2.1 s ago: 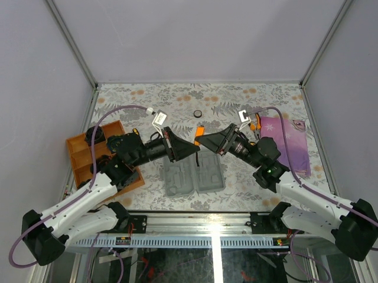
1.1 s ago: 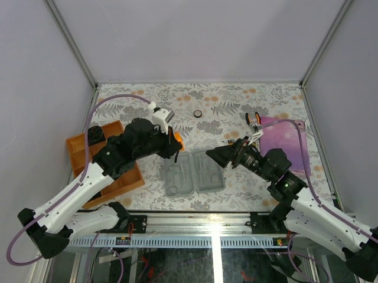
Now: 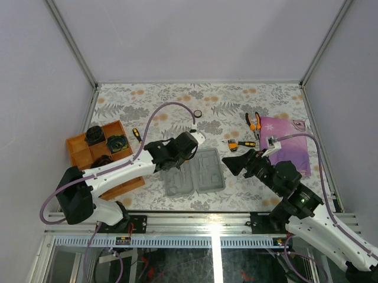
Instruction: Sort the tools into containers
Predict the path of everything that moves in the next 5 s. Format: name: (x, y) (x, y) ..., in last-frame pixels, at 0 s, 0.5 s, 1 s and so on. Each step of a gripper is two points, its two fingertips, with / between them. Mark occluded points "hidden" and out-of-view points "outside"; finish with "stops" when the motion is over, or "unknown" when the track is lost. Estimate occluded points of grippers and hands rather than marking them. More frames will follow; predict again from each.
orange tape measure: (184, 158) hidden hidden hidden hidden hidden (185, 179) stops
robot's left gripper: (176, 156)/(176, 156) (177, 162)/(178, 163) (182, 176)/(183, 178) (181, 175)/(185, 181) (165, 150)/(178, 155) (144, 145)/(160, 143) (142, 145)/(159, 144) (137, 145)/(155, 143) stops
robot's right gripper: (223, 158)/(234, 157) (226, 160)/(237, 159) (226, 161)/(238, 161) (228, 162)/(240, 162) (216, 164)/(232, 160) (203, 165)/(215, 153) (196, 164)/(206, 151) (188, 176)/(194, 158) (186, 185)/(185, 164) (184, 186)/(182, 168) (183, 185)/(182, 173)

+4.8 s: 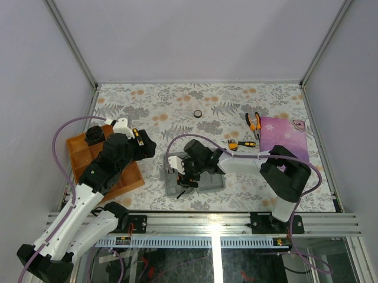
orange tape measure: (185, 179) (182, 173) (179, 167) (176, 163) (176, 162) (175, 160) (175, 159) (174, 158) stops
robot's right gripper: (184, 186)/(182, 172) (183, 183)/(183, 171) (175, 171)/(181, 159) (172, 164)/(182, 157) (170, 160)/(181, 157) (170, 156)/(182, 156) (168, 155)/(180, 155) (167, 155)/(179, 155) (166, 155)/(178, 155) (165, 156)/(178, 156) (167, 159)/(180, 158)

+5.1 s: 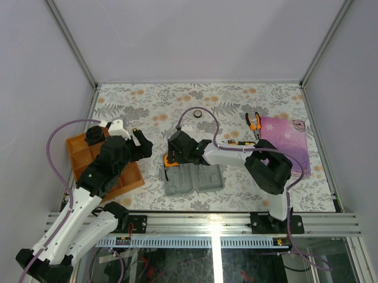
orange tape measure: (171, 160) (171, 160) (171, 160) (176, 163) (181, 166) (184, 167) (184, 167) (184, 167) (184, 167) (184, 166) (184, 164)
grey plastic tool case: (193, 172) (193, 172) (193, 172) (199, 174) (204, 176) (207, 177) (207, 177) (207, 177) (207, 177) (207, 176) (207, 174)
robot's left gripper: (132, 146)/(150, 142) (146, 159)/(161, 154) (149, 164)/(163, 159) (151, 166)/(164, 161) (155, 167)/(167, 162) (159, 169)/(170, 165) (165, 167)/(174, 164) (170, 165)/(178, 162) (172, 167)/(178, 165) (175, 165)/(179, 164) (176, 164)/(180, 163)
robot's right gripper: (169, 159)/(182, 158) (181, 159)/(190, 158) (189, 163)/(197, 162) (193, 165)/(198, 164) (203, 170)/(207, 169) (199, 167)/(207, 165) (189, 160)/(195, 159) (186, 162)/(191, 161) (185, 162)/(190, 161) (186, 160)/(188, 160) (186, 159)/(188, 158)

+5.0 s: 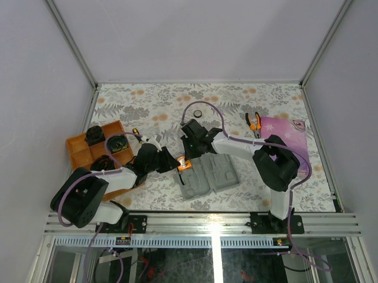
grey plastic tool case: (207, 173) (208, 172) (209, 169) (210, 168) (211, 166) (210, 167) (206, 168) stops
robot's left gripper: (176, 164)/(180, 162) (177, 162)/(180, 161) (178, 161)/(181, 159) (178, 161)/(182, 160) (179, 161)/(183, 159) (178, 168)/(181, 167) (169, 171)/(176, 169) (163, 164)/(175, 161) (171, 149)/(180, 149) (172, 157)/(178, 158) (173, 160)/(178, 161)
robot's right gripper: (186, 159)/(188, 158) (186, 157)/(188, 157) (187, 156)/(188, 155) (188, 156)/(189, 156) (188, 155)/(189, 155) (188, 160)/(189, 159) (189, 170)/(194, 168) (211, 176)/(220, 175) (214, 179)/(220, 178) stops

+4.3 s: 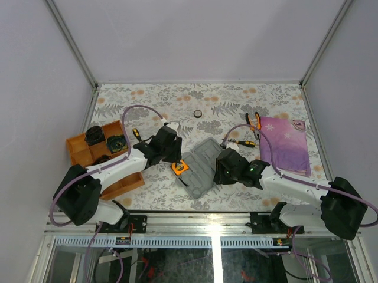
orange tape measure: (180, 167) (180, 167) (180, 167) (181, 166) (181, 167) (181, 167) (181, 167) (181, 167) (182, 164) (182, 159) (180, 156)
robot's left gripper: (172, 155)/(179, 156) (173, 159)/(177, 160) (175, 159)/(178, 159) (176, 159)/(178, 159) (176, 161)/(177, 161) (172, 156)/(181, 158) (164, 148)/(175, 149) (152, 149)/(165, 150) (149, 150)/(163, 150) (146, 150)/(161, 150) (143, 152)/(158, 150)
robot's right gripper: (214, 179)/(220, 179) (213, 180)/(218, 179) (213, 180)/(217, 180) (212, 181)/(217, 180) (212, 181)/(217, 180) (209, 176)/(216, 174) (202, 164)/(210, 159) (199, 165)/(205, 161) (202, 163)/(206, 161) (200, 160)/(204, 160) (198, 158)/(205, 158)

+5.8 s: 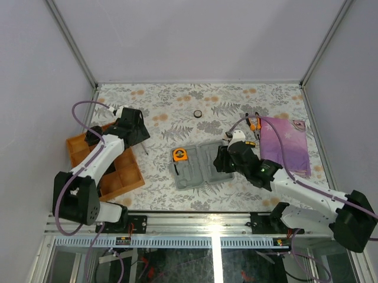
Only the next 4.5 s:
black and yellow screwdriver: (140, 141) (140, 141) (140, 141) (140, 141) (142, 140) (145, 139) (152, 145) (165, 160) (168, 168) (166, 171)
robot's left gripper: (130, 142)/(143, 135) (129, 131)/(139, 125) (131, 133)/(141, 127) (131, 134)/(140, 129) (133, 132)/(137, 130) (135, 131)/(139, 128) (149, 127)/(153, 125) (171, 142)/(174, 142) (172, 147)/(176, 147) (169, 153)/(172, 153)
robot's right gripper: (214, 162)/(223, 161) (218, 168)/(226, 167) (218, 169)/(226, 168) (218, 169)/(226, 168) (219, 170)/(226, 170) (220, 170)/(227, 169) (221, 166)/(228, 166) (212, 165)/(221, 162) (196, 178)/(205, 172) (179, 197)/(188, 189)

